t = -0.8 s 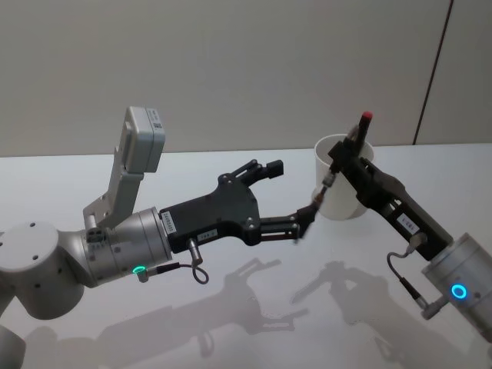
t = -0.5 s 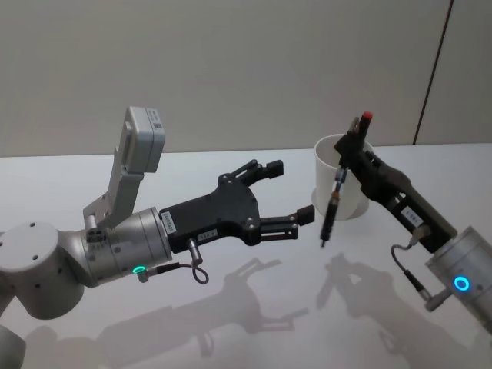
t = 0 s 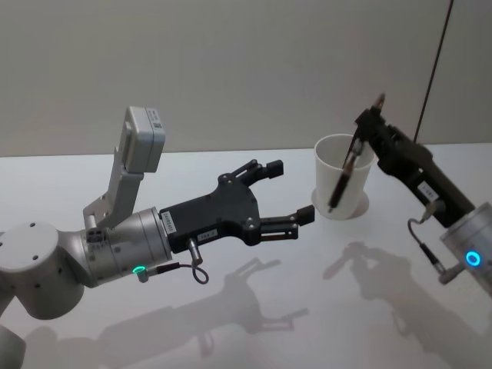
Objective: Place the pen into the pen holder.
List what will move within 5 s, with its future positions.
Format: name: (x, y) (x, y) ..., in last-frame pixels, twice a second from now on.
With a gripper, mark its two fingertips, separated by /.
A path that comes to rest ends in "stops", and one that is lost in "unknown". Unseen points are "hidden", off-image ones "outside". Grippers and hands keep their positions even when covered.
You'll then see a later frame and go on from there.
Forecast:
black and clear ballpoint pen: (355, 153) (375, 122) (390, 96) (384, 92) (373, 95) (355, 125) (345, 158) stops
robot's right gripper: (363, 113)/(368, 114) (385, 77)/(391, 77) (397, 53)/(405, 52) (390, 50)/(398, 49) (373, 57)/(381, 56) (354, 71)/(362, 69) (337, 77)/(362, 70) (330, 79)/(374, 66) (364, 71)/(412, 62) (397, 75)/(446, 70) (389, 105)/(440, 96)

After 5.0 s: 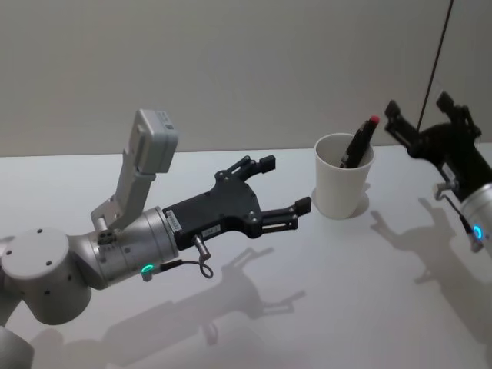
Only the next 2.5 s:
robot's left gripper: (275, 163)/(308, 203) (258, 153)/(297, 189) (239, 144)/(282, 175) (216, 135)/(264, 162) (205, 130)/(254, 155) (204, 129)/(253, 155)
robot's right gripper: (389, 105)/(440, 96) (380, 153)/(432, 139) (378, 171)/(430, 154) stops

